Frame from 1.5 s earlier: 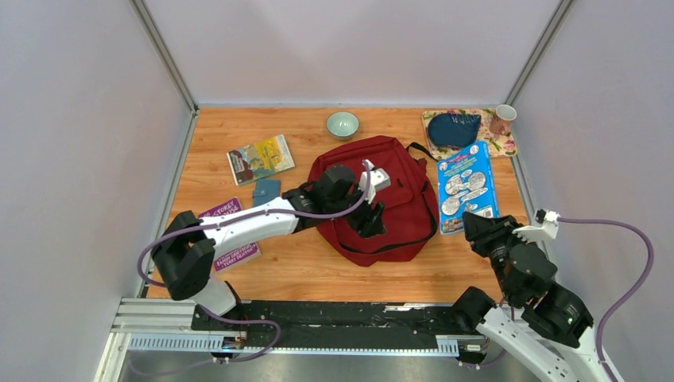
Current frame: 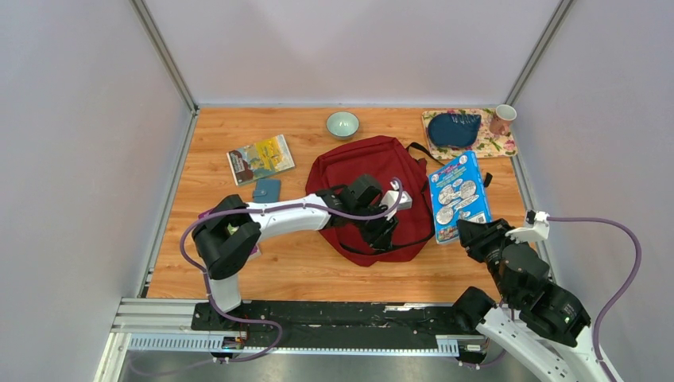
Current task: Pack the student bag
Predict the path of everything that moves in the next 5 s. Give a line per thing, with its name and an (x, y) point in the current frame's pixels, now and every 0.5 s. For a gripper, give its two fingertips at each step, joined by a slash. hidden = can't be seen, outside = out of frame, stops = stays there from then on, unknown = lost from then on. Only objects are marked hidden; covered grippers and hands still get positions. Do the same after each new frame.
blue book: (459, 197) (448, 210) (438, 222) (427, 235) (403, 220) (382, 205) (372, 194) (370, 195) (371, 197) (373, 198) hidden
robot's left gripper: (387, 244)/(391, 250) (390, 236)/(390, 236) (390, 175)/(390, 175) (383, 156)/(383, 156) (380, 164)/(380, 164) (381, 168)/(381, 168) (386, 178)/(386, 178) (380, 186)/(380, 186) (376, 185)/(376, 185) (370, 196)/(370, 196) (330, 197)/(349, 210)
robot's right gripper: (460, 222)/(464, 224) (461, 225)/(465, 227) (471, 235)/(474, 238) (438, 255)/(440, 258) (395, 239)/(397, 243) (385, 216)/(386, 221) (370, 196)/(370, 200) (369, 198)/(375, 216) (377, 215)/(388, 232) (423, 228)/(436, 238) (396, 217)/(417, 222)

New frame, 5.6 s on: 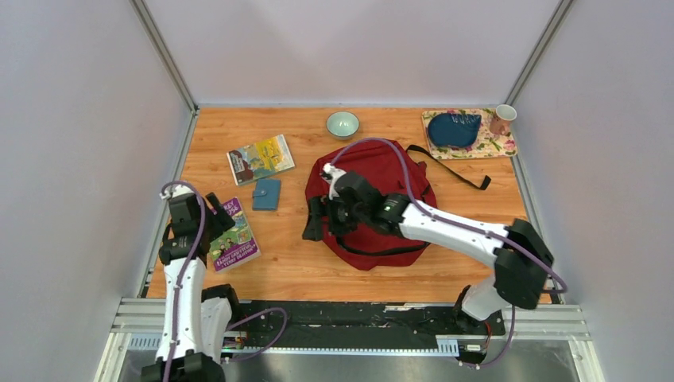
purple book: (231, 234) (233, 231) (236, 228) (238, 225) (240, 226) (248, 223) (266, 213) (289, 204) (311, 194) (309, 191) (303, 187)
robot's left gripper: (209, 232)/(229, 218) (205, 257)/(221, 237) (221, 250)/(234, 234) (228, 247)/(240, 233) (230, 247)/(242, 233) (217, 216)/(230, 199) (241, 183)/(251, 175) (280, 201)/(291, 197) (305, 196)/(311, 195) (307, 189)/(308, 189) (297, 186)/(299, 186)
robot's right gripper: (304, 235)/(327, 229) (267, 229)/(290, 223) (253, 232)/(275, 230) (256, 225)/(264, 225) (255, 224)/(257, 224) (268, 231)/(271, 231) (306, 210)/(308, 211) (334, 206)/(336, 207) (334, 208)/(335, 208) (333, 212)/(334, 212) (348, 210)/(362, 213)

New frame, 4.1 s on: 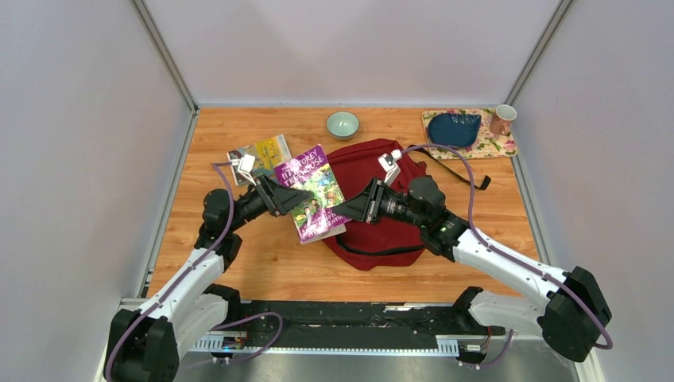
purple book: (313, 194) (307, 190) (302, 186) (296, 183) (306, 183) (316, 184) (380, 184) (460, 190) (479, 197) (479, 200) (480, 209)
robot's left gripper: (305, 193)/(311, 193) (307, 190)/(308, 190) (293, 184)/(296, 183) (291, 180)/(291, 178) (295, 180)/(295, 179) (302, 186)/(303, 182) (303, 195)/(317, 192) (353, 212)/(369, 229) (386, 228)/(394, 254) (393, 231)/(398, 247) (389, 222)/(389, 222)
robot's right gripper: (333, 209)/(335, 209) (334, 213)/(337, 213) (346, 215)/(359, 219) (324, 216)/(332, 223) (312, 202)/(315, 209) (318, 204)/(319, 206) (381, 205)/(385, 207) (460, 211)/(464, 215) (467, 218)/(472, 222) (466, 219)/(471, 222) (465, 224)/(469, 227)

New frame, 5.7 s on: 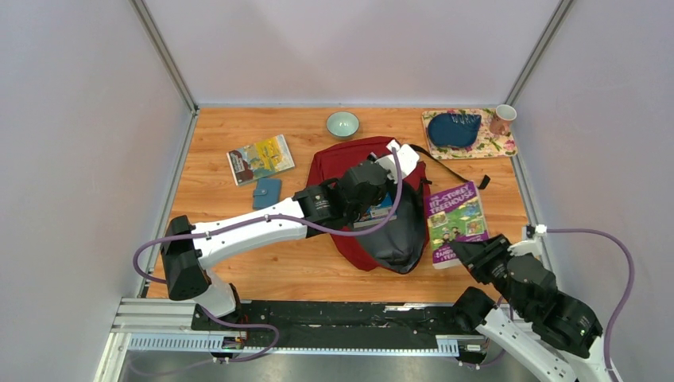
purple book: (457, 224) (401, 231) (390, 222) (381, 213) (371, 203) hidden hidden hidden hidden hidden hidden
robot's left gripper: (383, 168)/(383, 168) (382, 169)/(382, 169) (383, 174)/(383, 174) (379, 182)/(379, 182) (377, 186)/(377, 186) (379, 188)/(379, 188) (369, 183)/(385, 198) (257, 152)/(283, 154) (227, 169)/(245, 159) stops
robot's right gripper: (452, 243)/(455, 247) (402, 247)/(405, 251) (378, 219)/(381, 224) (358, 195)/(367, 206) (377, 207)/(388, 216) (383, 211)/(383, 211) (408, 206)/(417, 212) (440, 213)/(451, 222) (426, 216)/(438, 225) (423, 215)/(435, 224) (416, 214)/(428, 223)

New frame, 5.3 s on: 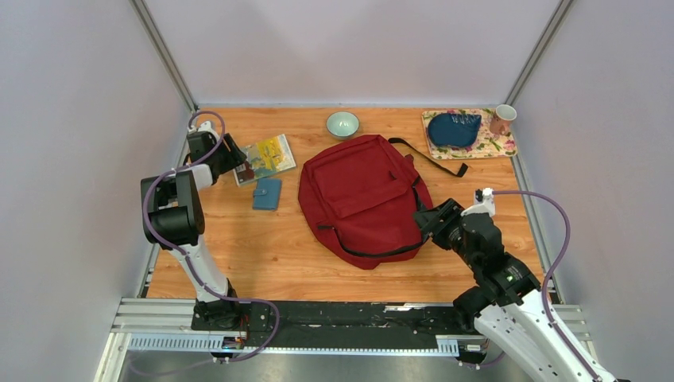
yellow book: (262, 159) (272, 157) (273, 157) (274, 157) (274, 157) (269, 157) (265, 157) (263, 161) (260, 164) (261, 177) (269, 194)
robot's left gripper: (232, 163)/(245, 156) (243, 161)/(243, 161) (245, 165)/(245, 165) (245, 172)/(254, 168) (247, 174)/(256, 168) (246, 173)/(255, 167) (241, 172)/(248, 167) (239, 172)/(242, 169) (236, 176)/(239, 174) (214, 187)/(227, 176) (218, 189)/(230, 176)
robot's right gripper: (413, 214)/(426, 223) (411, 216)/(424, 224) (366, 171)/(382, 175) (299, 142)/(316, 143) (292, 144)/(313, 144) (290, 151)/(301, 151) (290, 152)/(294, 153) (286, 156)/(292, 156) (285, 162)/(286, 162) (266, 169)/(267, 169) (294, 191)/(295, 192)

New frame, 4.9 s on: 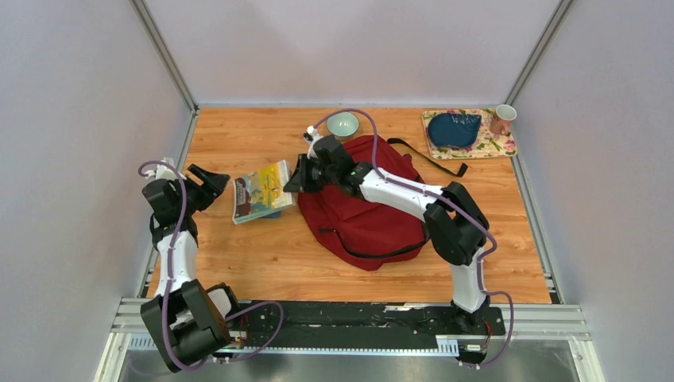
yellow book: (263, 192) (303, 175) (325, 160) (335, 164) (335, 172) (329, 182) (341, 183) (354, 183) (397, 183) (450, 185) (499, 186)
small blue wallet: (269, 204) (284, 202) stops
robot's left gripper: (216, 189)/(228, 176) (239, 180)/(249, 170) (295, 183)/(304, 177) (305, 178)/(313, 172) (310, 176)/(315, 172) (310, 179)/(311, 178) (321, 179)/(322, 178) (336, 175)/(336, 174) (337, 175)/(336, 173) (329, 175)/(340, 175) (388, 207)/(400, 228)
robot's right gripper: (287, 187)/(289, 187) (325, 176)/(326, 176) (357, 166)/(358, 167) (361, 179)/(362, 179) (360, 188)/(361, 189) (362, 193)/(371, 198) (363, 208)/(373, 215) (363, 203)/(371, 209) (370, 203)/(371, 204) (420, 207)/(423, 209) (491, 213)/(494, 217)

